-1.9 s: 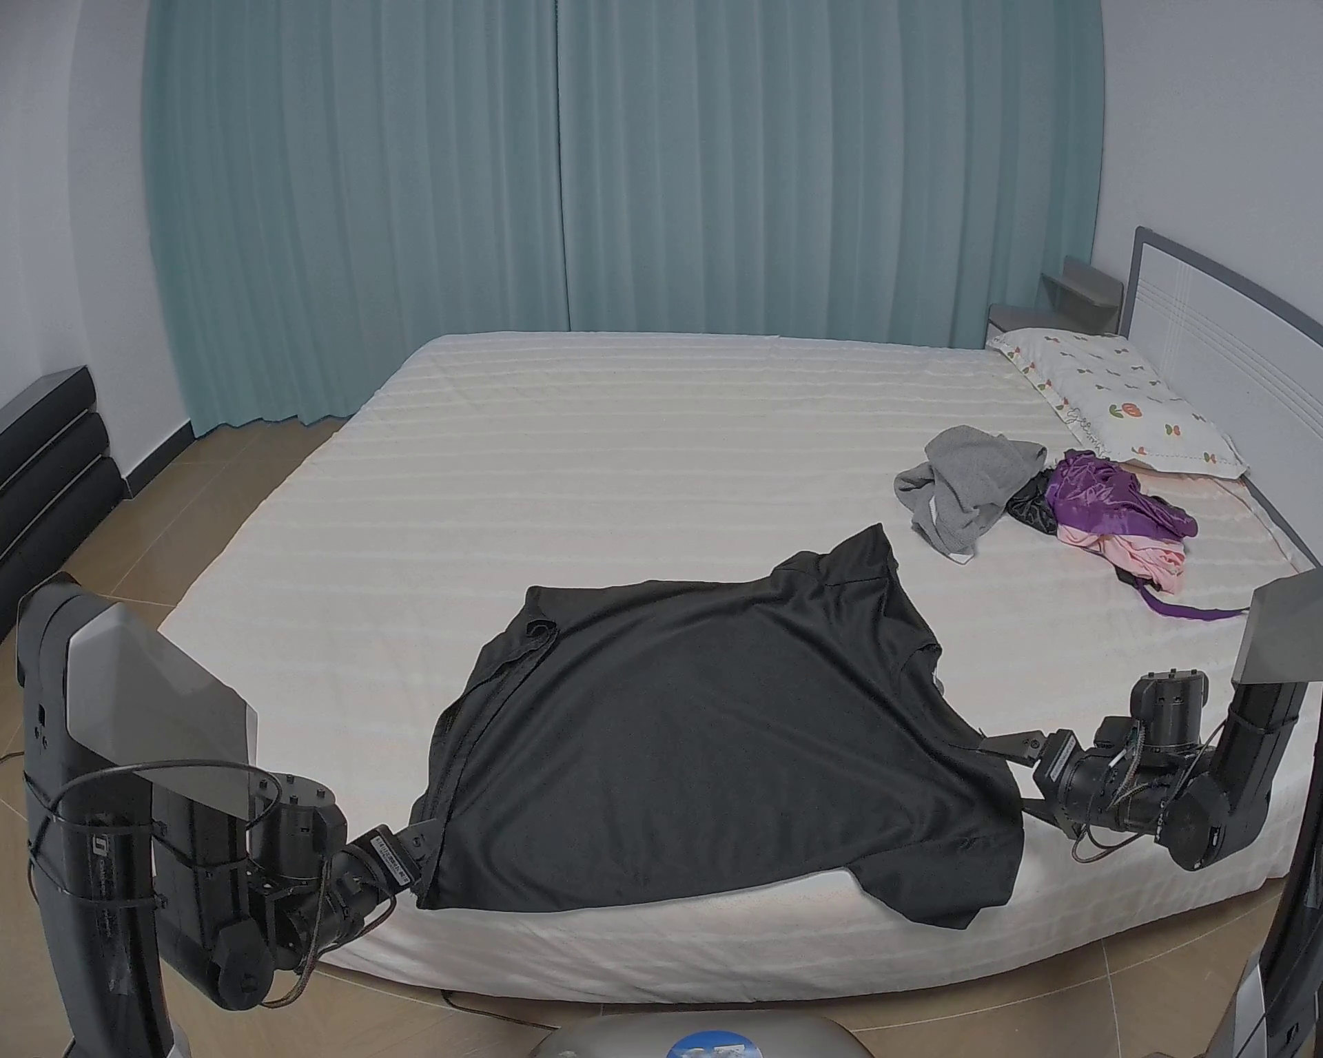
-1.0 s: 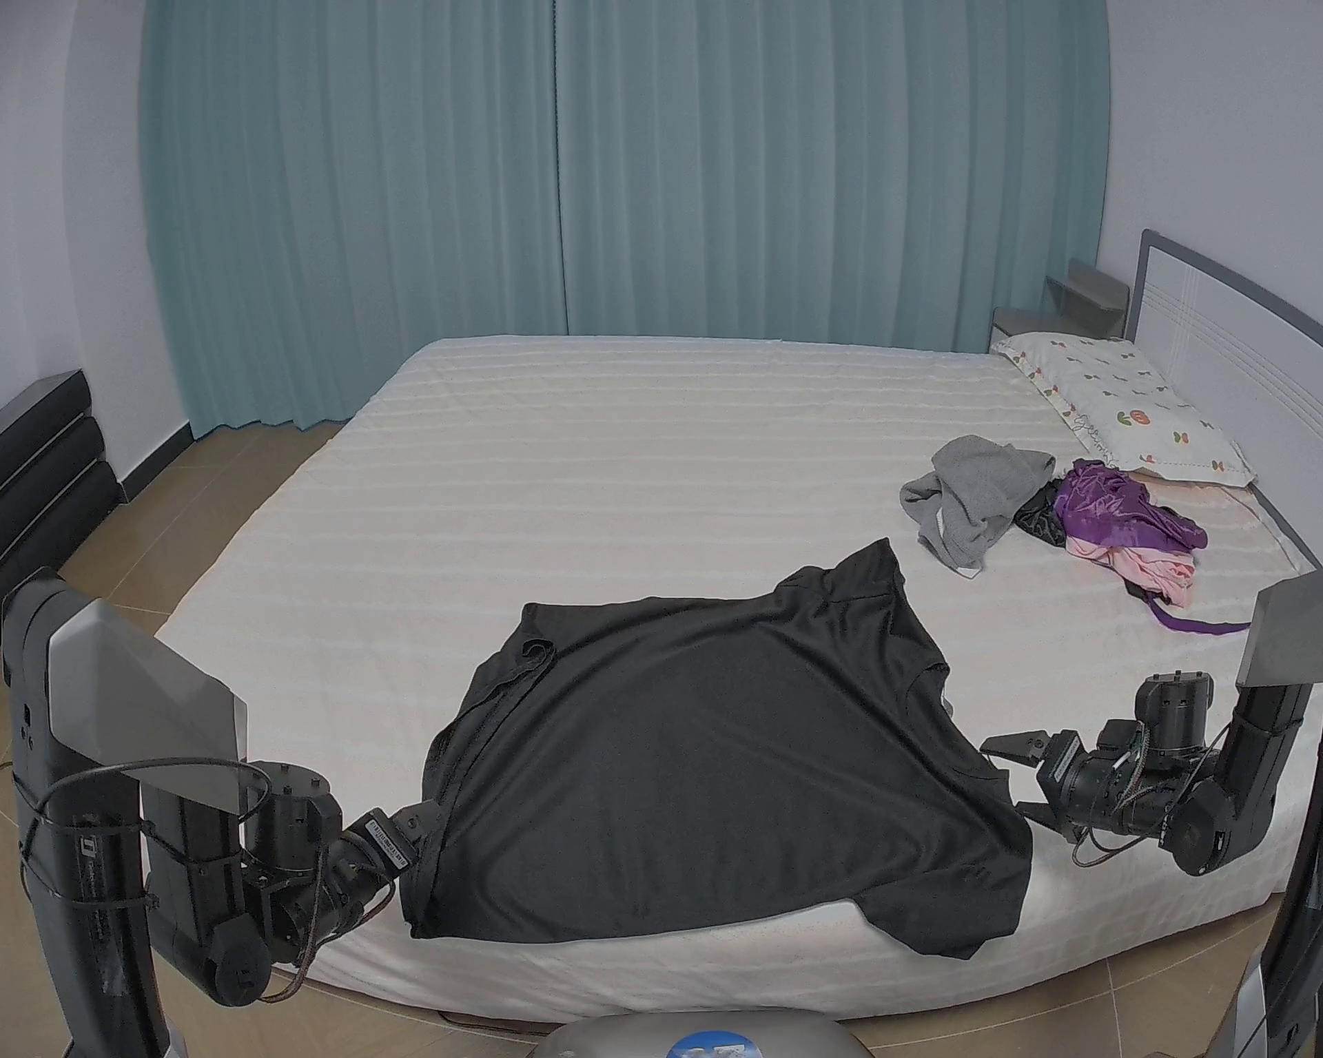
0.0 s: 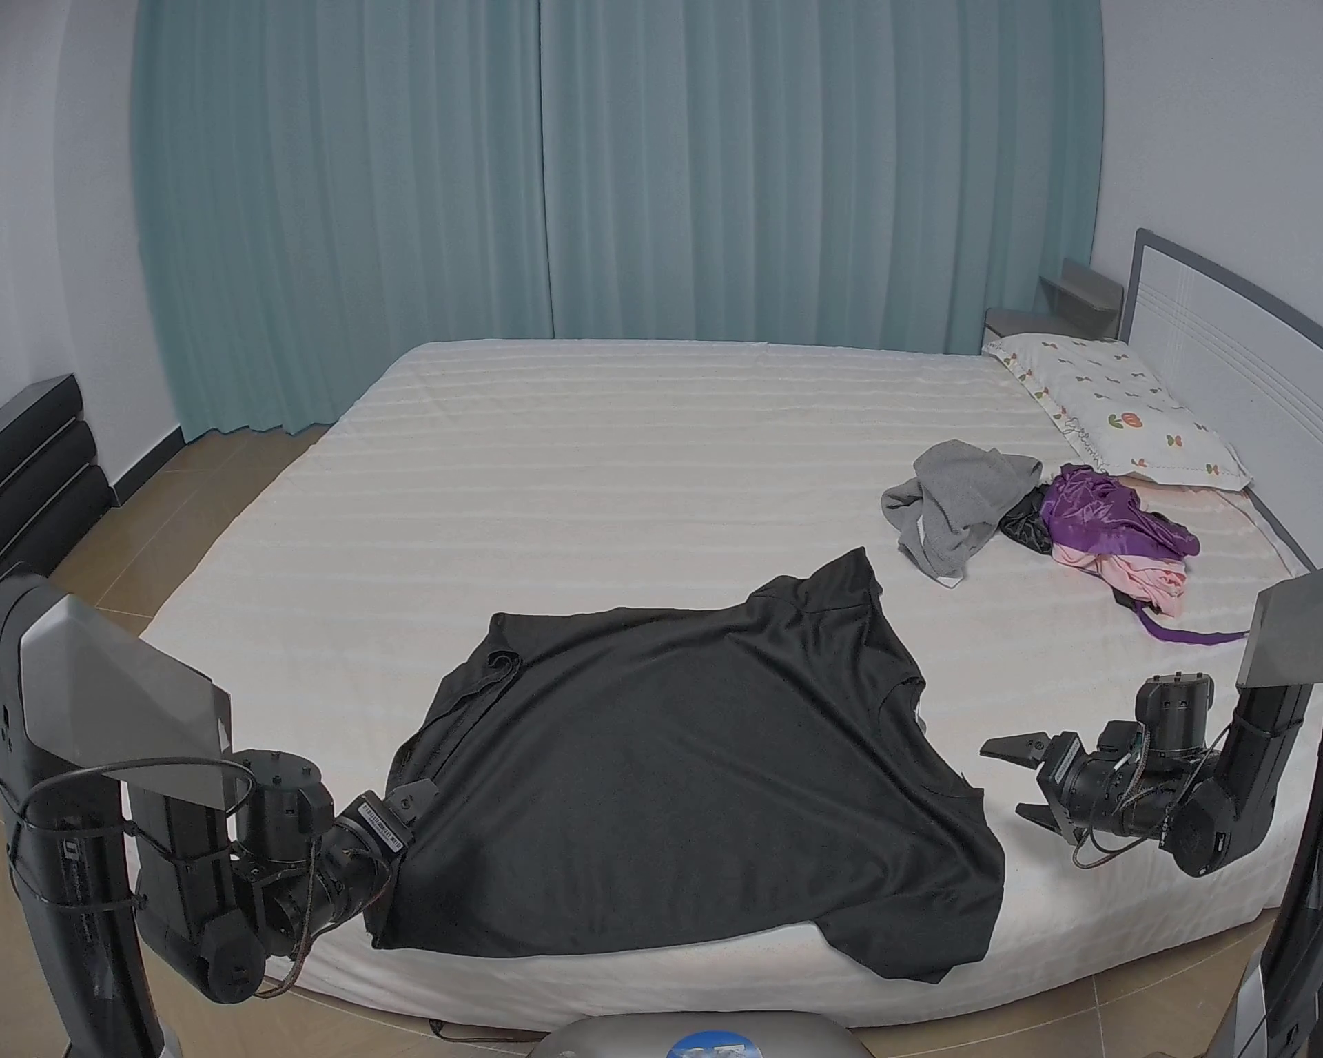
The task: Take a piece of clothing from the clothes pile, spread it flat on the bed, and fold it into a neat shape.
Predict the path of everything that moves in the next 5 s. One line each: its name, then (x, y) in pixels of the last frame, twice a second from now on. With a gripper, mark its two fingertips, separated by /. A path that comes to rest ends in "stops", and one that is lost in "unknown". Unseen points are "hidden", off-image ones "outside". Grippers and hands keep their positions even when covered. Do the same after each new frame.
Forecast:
black t-shirt: (695, 777) (693, 809) (695, 816) (695, 816) (695, 816) (695, 816) (694, 816) (691, 813) (682, 806) (686, 796) (689, 787)
robot's left gripper: (367, 844)/(429, 789) (366, 823)/(426, 766) (410, 707)/(469, 650) (469, 673)/(531, 625) (478, 687)/(542, 645) (461, 682)/(525, 640) (490, 675)/(498, 670) (450, 614)/(454, 611) (435, 577)/(438, 574) (431, 583)/(435, 580) (429, 589)/(433, 586)
robot's right gripper: (984, 750)/(1018, 808) (979, 754)/(1014, 811) (970, 758)/(1007, 814) (961, 765)/(999, 820) (960, 766)/(999, 821) (960, 766)/(998, 821) (960, 765)/(999, 820) (947, 733)/(987, 787) (905, 647)/(955, 696) (875, 627)/(930, 670) (879, 619)/(903, 634)

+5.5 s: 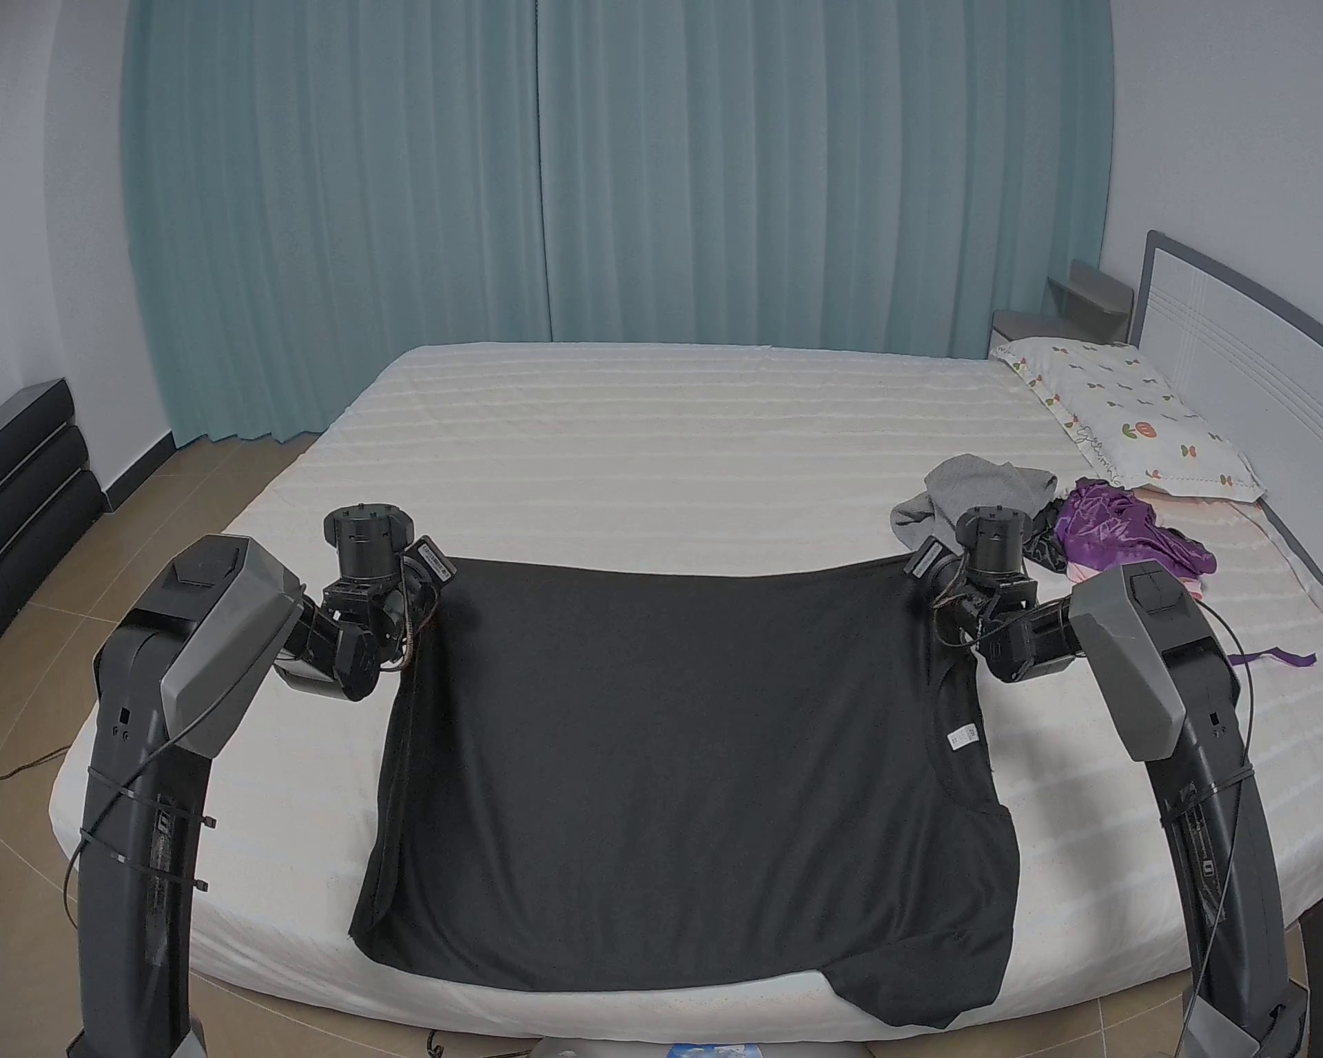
robot's left gripper: (416, 567)/(420, 564) (421, 571)/(424, 569) (405, 611)/(461, 565) (387, 638)/(446, 589) (367, 710)/(428, 652) (376, 796)/(430, 730) (416, 802)/(476, 742) (399, 814)/(471, 772) (349, 817)/(419, 776) (352, 792)/(429, 764) (330, 792)/(408, 775)
robot's right gripper: (931, 562)/(934, 564) (934, 551)/(937, 554) (906, 563)/(956, 598) (931, 597)/(982, 643) (961, 681)/(1011, 735) (981, 744)/(1023, 804) (971, 756)/(1014, 817) stops

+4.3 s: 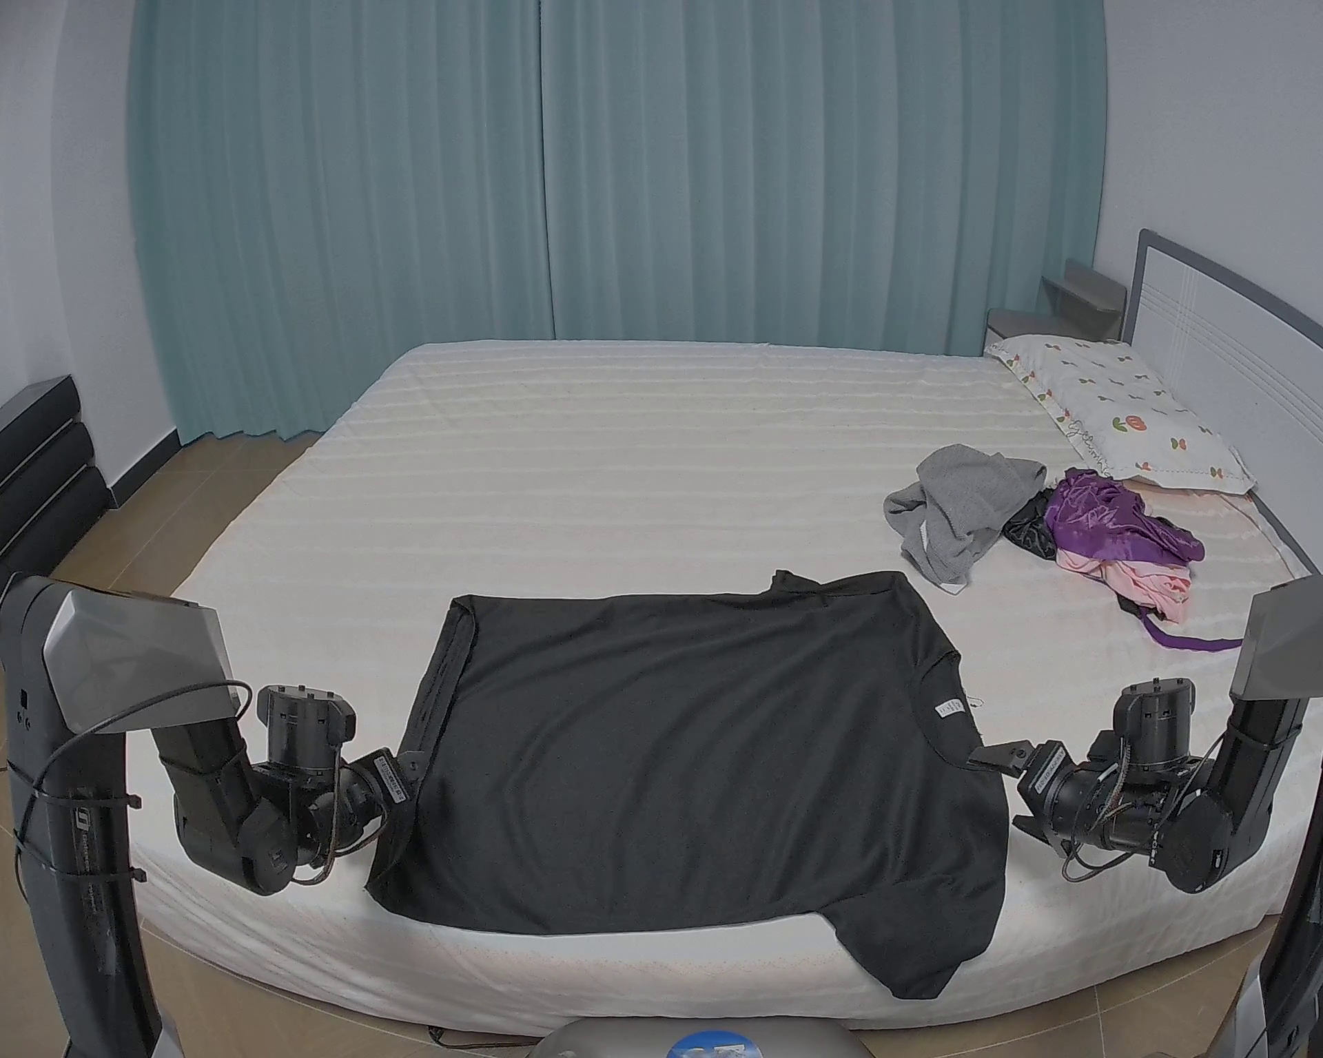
black t-shirt: (707, 763) (707, 763) (707, 763) (707, 763) (707, 763) (707, 753) (707, 739) stops
robot's left gripper: (347, 795)/(421, 761) (349, 792)/(427, 772) (288, 789)/(363, 773) (271, 762)/(343, 735) (325, 792)/(383, 743) (347, 851)/(406, 802) (362, 844)/(428, 806) (361, 859)/(435, 836) (384, 868)/(389, 867) stops
robot's right gripper: (974, 759)/(1016, 819) (973, 760)/(1015, 821) (975, 763)/(1017, 823) (976, 762)/(1017, 823) (973, 766)/(1016, 825) (969, 780)/(1014, 837) (968, 782)/(1013, 839) (967, 777)/(1012, 834) (967, 778)/(1012, 834) (949, 790)/(1001, 835) (961, 784)/(1003, 818)

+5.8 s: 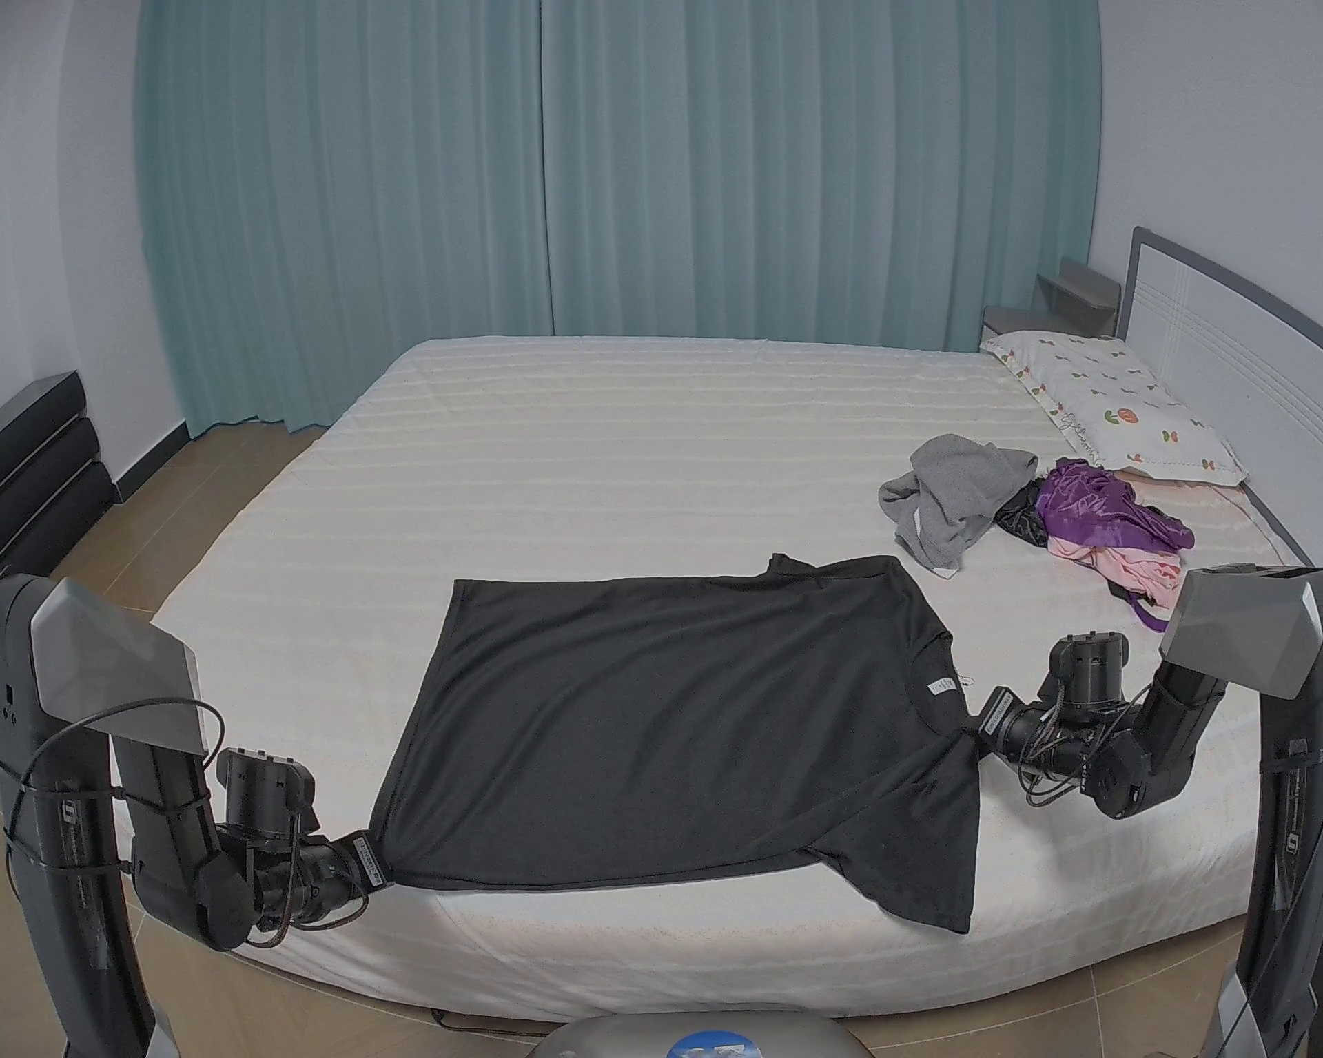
black t-shirt: (699, 729) (699, 729) (699, 729) (699, 729) (699, 730) (703, 731) (706, 734) (706, 743) (706, 761) (708, 782) (709, 799)
robot's left gripper: (381, 867)/(385, 865) (381, 867)/(386, 865) (381, 866)/(385, 864) (381, 866)/(385, 864) (381, 865)/(385, 863) (381, 863)/(386, 861) (376, 859)/(381, 856) (367, 878)/(371, 876) (359, 901)/(364, 901) (353, 926)/(358, 926) (342, 956)/(347, 956)
robot's right gripper: (968, 726)/(971, 728) (948, 708)/(996, 748) (958, 766)/(1010, 804) (932, 818)/(988, 849) (919, 825)/(967, 847) (958, 840)/(961, 842) (993, 852)/(995, 854) (1003, 877)/(1006, 878) (1009, 897)/(1012, 899) (1030, 922)/(1033, 922) (1037, 939)/(1041, 939)

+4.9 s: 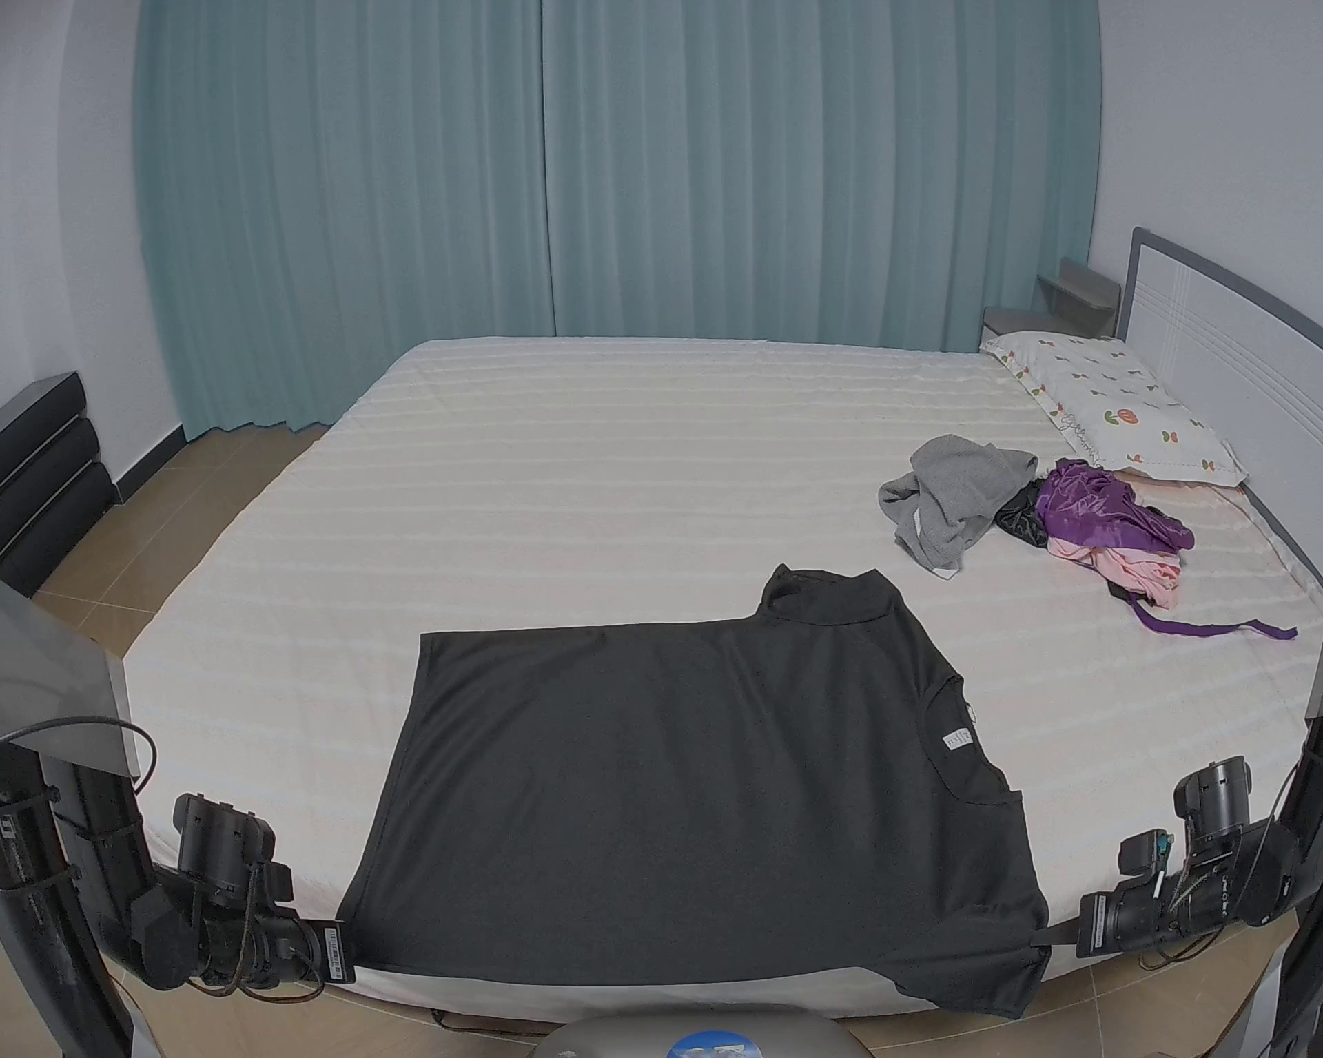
black t-shirt: (709, 800) (709, 798) (708, 786) (708, 772) (707, 757) stops
robot's left gripper: (343, 950)/(348, 951) (336, 948)/(341, 949) (344, 848)/(349, 847) (346, 824)/(351, 822) (327, 831)/(332, 829) (320, 830)/(326, 829) (338, 810)/(343, 808) (351, 805)/(356, 803) (369, 778)/(374, 776) (357, 769)/(362, 767) (365, 762)/(370, 760)
robot's right gripper: (1036, 939)/(1039, 938) (1042, 927)/(1045, 927) (1040, 839)/(1043, 840) (1036, 804)/(1039, 805) (1038, 820)/(1041, 821) (1037, 821)/(1040, 822) (1028, 779)/(1031, 780) (1014, 761)/(1017, 762) (998, 747)/(1002, 748) stops

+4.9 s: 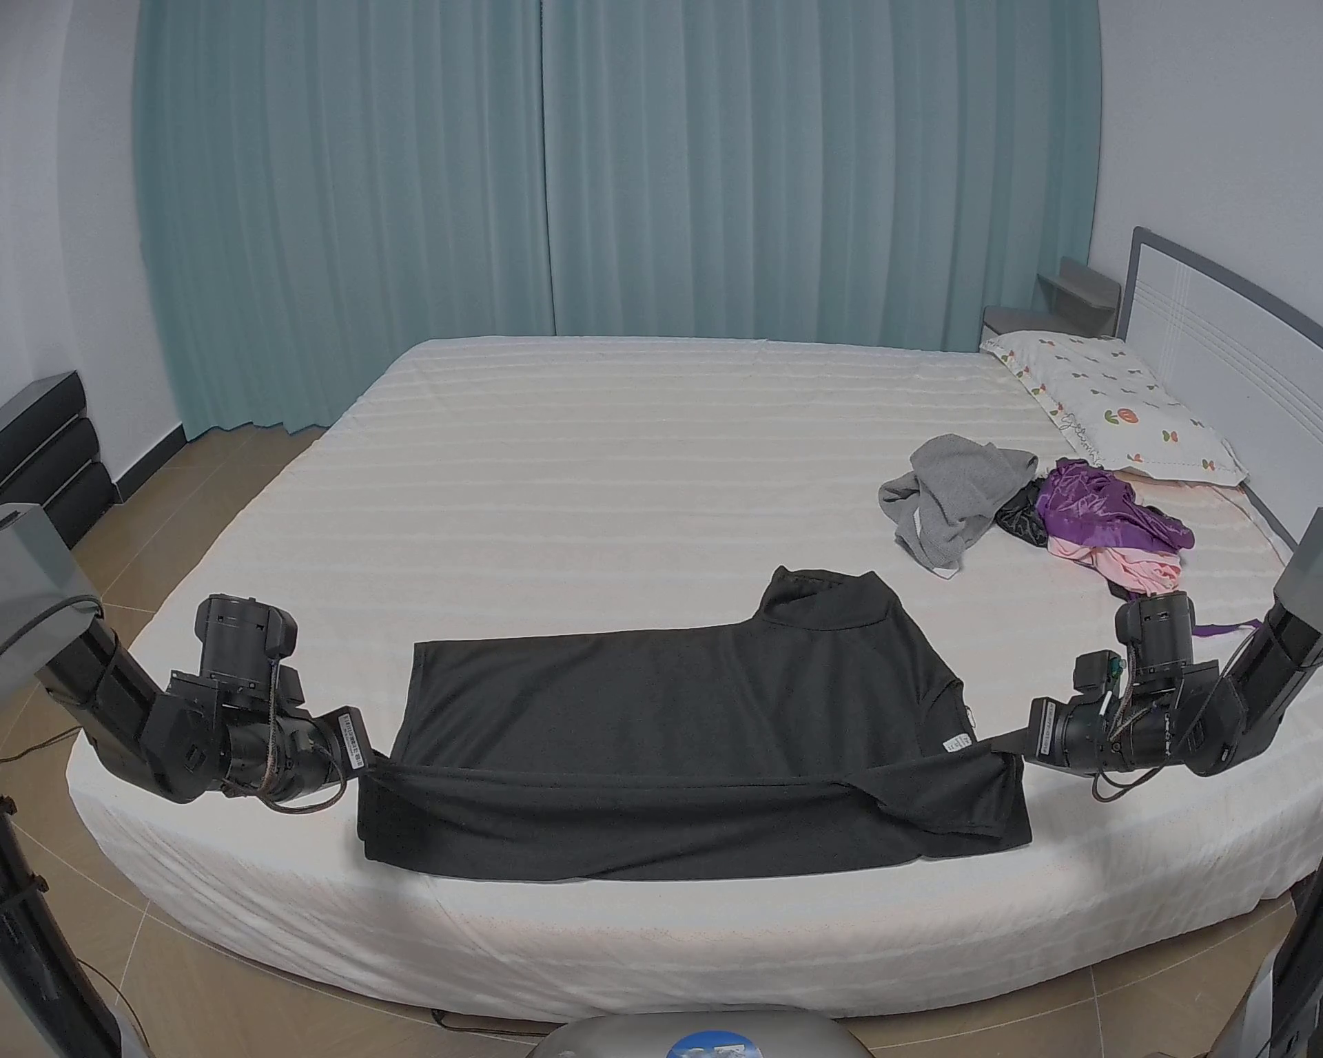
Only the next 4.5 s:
robot's left gripper: (361, 761)/(366, 759) (386, 757)/(391, 755) (386, 765)/(431, 747) (366, 770)/(433, 721) (373, 783)/(427, 716) (377, 811)/(430, 746) stops
robot's right gripper: (997, 745)/(1000, 746) (972, 738)/(976, 739) (935, 730)/(973, 743) (938, 750)/(996, 791) (938, 779)/(993, 827) (922, 766)/(979, 814) (947, 794)/(951, 797) (949, 781)/(952, 785) (959, 781)/(962, 786) (947, 780)/(1004, 833)

